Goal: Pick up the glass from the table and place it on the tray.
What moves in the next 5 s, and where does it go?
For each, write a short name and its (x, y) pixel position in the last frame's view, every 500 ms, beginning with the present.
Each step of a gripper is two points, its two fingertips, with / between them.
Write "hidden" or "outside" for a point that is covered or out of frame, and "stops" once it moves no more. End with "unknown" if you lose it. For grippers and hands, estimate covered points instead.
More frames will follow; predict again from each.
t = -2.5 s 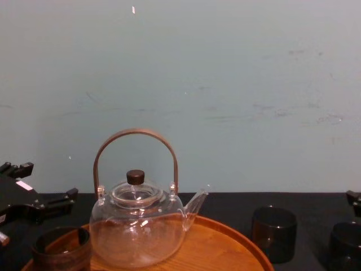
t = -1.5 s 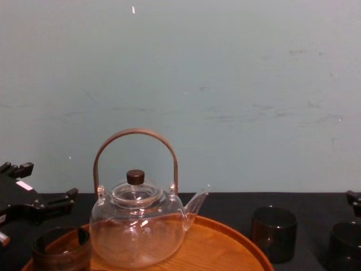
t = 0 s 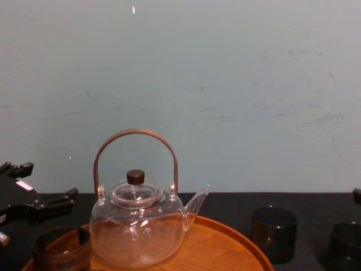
dark smoked glass: (351, 251) (351, 251) (351, 251) (351, 251) (351, 251) (351, 251) (351, 251) (350, 250) (349, 250) (349, 250) (349, 241)
right gripper: (355, 195)/(360, 176) outside outside outside outside (341, 252)/(360, 222) (334, 251)/(360, 222) (329, 251)/(360, 224) (328, 251)/(360, 228) (329, 251)/(360, 228) (332, 238)/(360, 217)

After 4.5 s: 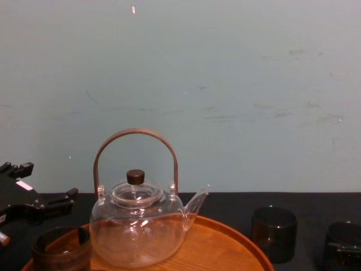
dark smoked glass: (349, 250) (349, 241) (342, 234) (313, 235) (279, 244) (243, 255) (212, 266) (208, 270) (210, 270) (211, 270) (205, 270)
right gripper: (329, 251)/(360, 228) (332, 238)/(360, 217) (327, 235)/(358, 208) (296, 237)/(324, 206) (265, 248)/(288, 216) (235, 261)/(252, 229) (209, 270)/(220, 243) (205, 270)/(215, 257) (208, 270)/(217, 262) (209, 270)/(219, 266) (205, 270)/(221, 264)

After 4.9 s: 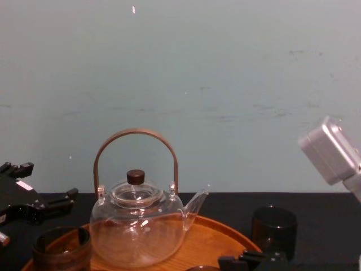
right gripper: (205, 270)/(221, 264) (205, 270)/(221, 264) (225, 270)/(241, 257) (274, 270)/(297, 239) (306, 243)/(336, 215) (297, 234)/(333, 212) (279, 231)/(315, 210) (272, 228)/(309, 209) (274, 227)/(311, 208) (272, 230)/(309, 211) (266, 233)/(303, 214)

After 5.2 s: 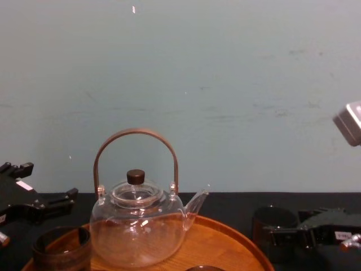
dark smoked glass: (274, 234) (274, 234) (274, 234) (274, 234) (274, 234) (274, 234) (280, 230) (294, 218) (294, 197) (258, 196) (232, 213)
right gripper: (263, 235)/(300, 216) (257, 234)/(294, 215) (254, 233)/(290, 214) (252, 232)/(287, 214) (253, 233)/(287, 215) (254, 234)/(286, 217) (260, 231)/(293, 214) (274, 218)/(308, 201) (274, 200)/(308, 179) (238, 198)/(271, 175) (212, 216)/(245, 191)

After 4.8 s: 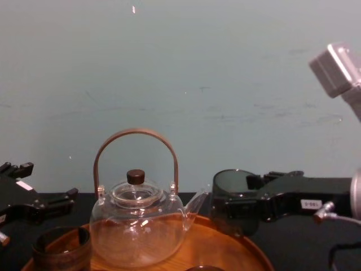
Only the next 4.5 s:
dark smoked glass: (235, 203) (227, 227) (227, 242) (228, 245) (228, 249) (226, 251) stops
right gripper: (215, 206)/(248, 182) (207, 231)/(239, 205) (206, 247)/(238, 221) (206, 250)/(239, 225) (207, 253)/(240, 227) (207, 252)/(242, 225) (220, 246)/(253, 219) (257, 239)/(291, 213) (292, 218)/(329, 196) (311, 193)/(354, 177)

